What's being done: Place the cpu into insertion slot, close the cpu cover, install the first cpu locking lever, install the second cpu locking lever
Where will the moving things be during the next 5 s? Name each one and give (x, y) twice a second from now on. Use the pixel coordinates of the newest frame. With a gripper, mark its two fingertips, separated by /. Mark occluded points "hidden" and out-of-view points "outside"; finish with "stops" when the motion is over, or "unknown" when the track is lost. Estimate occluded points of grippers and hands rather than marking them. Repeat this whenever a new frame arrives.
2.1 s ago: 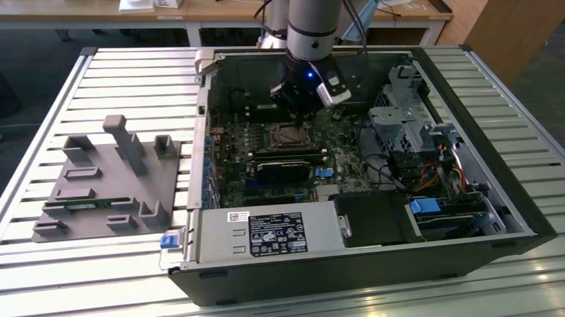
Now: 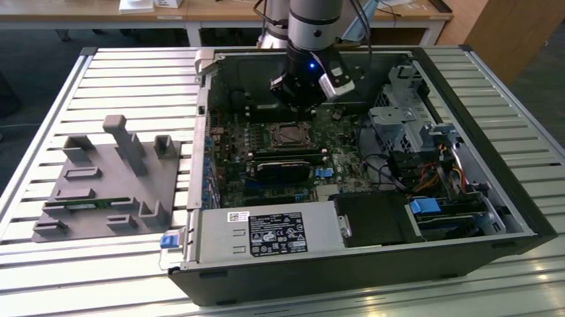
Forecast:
gripper: (299, 118)/(299, 118) (299, 121)/(299, 121) (300, 122)/(300, 122) (300, 120)/(300, 120) (300, 122)/(300, 122) (301, 124)/(301, 124) (301, 123)/(301, 123) (302, 126)/(302, 126) stops

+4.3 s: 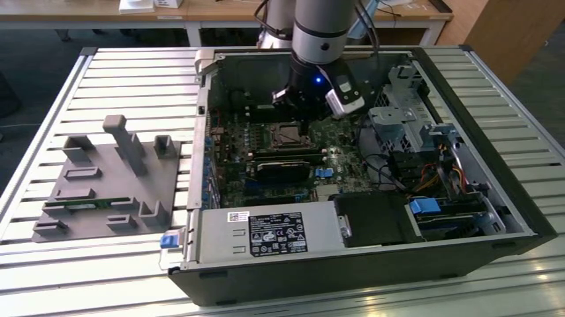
gripper: (302, 132)/(302, 132) (302, 129)/(302, 129) (302, 131)/(302, 131) (303, 135)/(303, 135) (302, 131)/(302, 131) (302, 133)/(302, 133) (302, 136)/(302, 136) (302, 138)/(302, 138) (294, 140)/(294, 140) (288, 142)/(288, 142) (287, 144)/(287, 144)

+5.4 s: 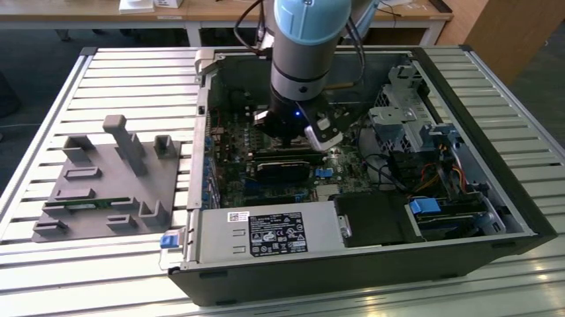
gripper: (285, 143)/(285, 143) (282, 143)/(282, 143) (280, 145)/(280, 145) (280, 144)/(280, 144) (280, 144)/(280, 144) (279, 145)/(279, 145) (277, 146)/(277, 146) (274, 147)/(274, 147) stops

